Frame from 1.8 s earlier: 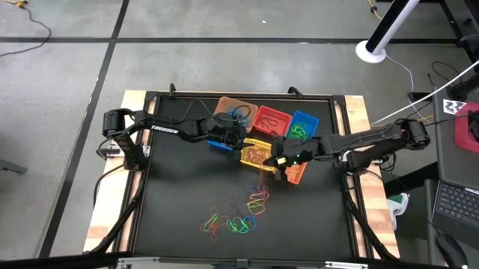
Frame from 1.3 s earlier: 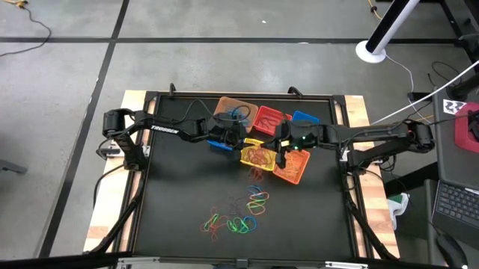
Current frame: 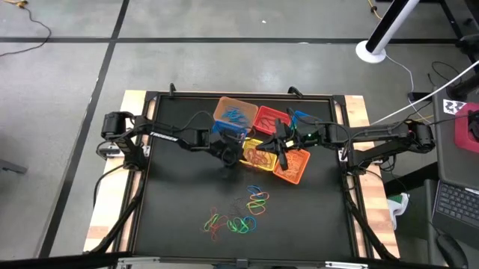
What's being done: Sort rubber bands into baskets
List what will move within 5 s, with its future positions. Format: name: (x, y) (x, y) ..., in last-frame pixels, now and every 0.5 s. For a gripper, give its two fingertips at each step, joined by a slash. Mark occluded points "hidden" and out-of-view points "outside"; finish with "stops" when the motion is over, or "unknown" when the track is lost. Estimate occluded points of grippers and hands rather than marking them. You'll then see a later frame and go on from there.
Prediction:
thin red rubber band: (252, 170) (251, 170) (242, 169) (232, 173) hidden hidden hidden (254, 165) (257, 160) stops
robot's left gripper: (246, 162)/(245, 168) (250, 165)/(249, 170) (243, 172)/(243, 172) (215, 182)/(215, 182) (216, 183)/(216, 183) (223, 183)/(223, 183) (245, 173)/(245, 173) (263, 153)/(263, 154) (261, 149)/(261, 149) stops
robot's right gripper: (256, 147)/(256, 147) (256, 147)/(256, 147) (256, 147)/(256, 147) (257, 146)/(257, 146) (262, 146)/(263, 145) (262, 150)/(263, 142) (267, 172)/(265, 165) (274, 193)/(271, 185) (278, 203)/(276, 195) stops

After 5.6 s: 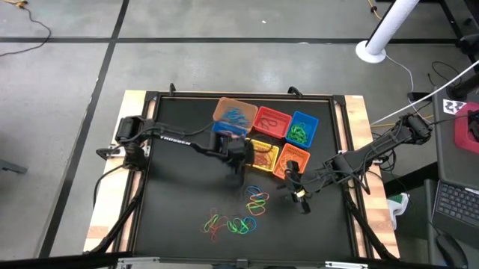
dark gray rubber band: (242, 203) (242, 203) hidden hidden hidden (244, 195) (256, 171) (265, 135) (268, 124) stops
robot's left gripper: (246, 164)/(246, 171) (243, 181)/(244, 188) (243, 186)/(244, 192) (243, 188)/(243, 188) (248, 183)/(248, 183) (252, 173)/(252, 173) (261, 159)/(261, 159) (272, 118)/(272, 118) (272, 108)/(272, 108) (270, 111)/(271, 117) (261, 124)/(262, 131)
robot's right gripper: (278, 198)/(277, 190) (274, 185)/(274, 177) (274, 183)/(274, 174) (274, 183)/(274, 174) (274, 183)/(274, 174) (274, 183)/(274, 174) (271, 173)/(272, 164) (269, 177)/(270, 167) (272, 186)/(271, 176) (277, 195)/(275, 186) (272, 203)/(269, 195)

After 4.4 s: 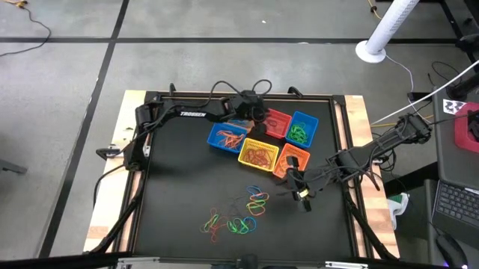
salmon pink rubber band: (259, 197) (259, 197) (259, 197) (259, 197) (259, 197) (258, 197) hidden hidden hidden (224, 143) (225, 141)
blue rubber band: (254, 191) (254, 191) (254, 191) (254, 191) (254, 191) (254, 191) hidden hidden hidden (244, 188) (244, 188)
robot's left gripper: (270, 112)/(271, 116) (264, 119)/(266, 127) (252, 144)/(252, 151) (246, 162)/(245, 170) (246, 164)/(245, 171) (246, 164)/(245, 171) (246, 164)/(245, 171) (237, 163)/(236, 170) (227, 154)/(225, 162) (205, 154)/(204, 161) (206, 157)/(206, 165)
robot's right gripper: (277, 194)/(275, 185) (273, 202)/(270, 194) (268, 204)/(265, 197) (271, 204)/(268, 197) (269, 205)/(266, 198) (269, 203)/(266, 196) (269, 203)/(267, 198) (268, 200)/(268, 200) (257, 183)/(257, 183) (235, 150)/(235, 150) (232, 135)/(232, 133)

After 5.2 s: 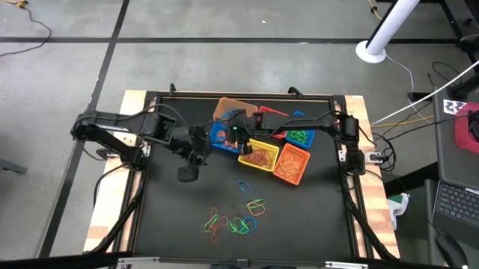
blue rubber band: (244, 188) (244, 188) (244, 188) (244, 188) (244, 185) (240, 169) (235, 153) (234, 130) (235, 116) stops
robot's left gripper: (207, 158)/(206, 165) (221, 161)/(219, 168) (239, 175)/(235, 181) (245, 179)/(242, 184) (244, 179)/(241, 184) (241, 181)/(241, 182) (241, 161)/(241, 161) (238, 124)/(237, 124) (236, 100)/(236, 101) (235, 101)/(235, 107) (237, 105)/(237, 111)
robot's right gripper: (233, 136)/(232, 131) (255, 128)/(255, 121) (272, 138)/(272, 131) (272, 138)/(272, 131) (272, 138)/(272, 131) (272, 140)/(272, 133) (275, 164)/(274, 157) (274, 190)/(272, 183) (271, 204)/(270, 197) (267, 209)/(265, 201) (264, 216)/(262, 209)

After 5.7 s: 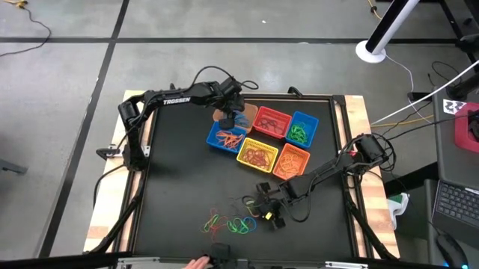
salmon pink rubber band: (255, 210) (246, 194) (237, 178) (228, 143) (228, 140) stops
robot's left gripper: (238, 109)/(238, 116) (238, 115)/(237, 121) (223, 121)/(221, 127) (206, 141)/(205, 148) (209, 160)/(207, 167) (214, 176)/(212, 184) (212, 195)/(212, 203) (214, 207)/(211, 214) (216, 213)/(212, 219) (211, 213)/(208, 218) (208, 214)/(207, 215)
robot's right gripper: (260, 215)/(258, 210) (258, 213)/(257, 213) (251, 193)/(251, 193) (235, 149)/(235, 149) (231, 136)/(231, 136) (237, 137)/(235, 131) (250, 132)/(249, 124) (258, 131)/(257, 124) (263, 134)/(262, 126) stops

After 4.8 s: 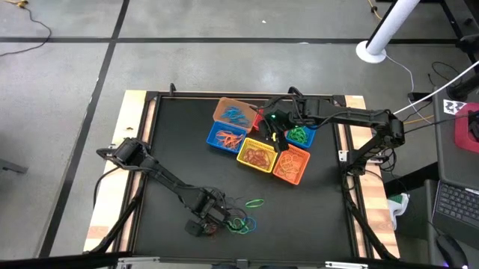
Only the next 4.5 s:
thin red rubber band: hidden hidden (234, 202) (247, 179) (255, 158) stops
robot's left gripper: (209, 215)/(208, 216) (211, 208)/(211, 208) (235, 183)/(235, 183) (258, 153)/(258, 153) (257, 142)/(257, 142) (256, 145)/(255, 148) (257, 157)/(255, 165) (243, 181)/(240, 187) (238, 195)/(235, 201) (239, 199)/(237, 204)
robot's right gripper: (263, 134)/(262, 126) (271, 135)/(269, 128) (282, 134)/(281, 127) (285, 142)/(284, 134) (285, 142)/(284, 135) (285, 142)/(284, 135) stops

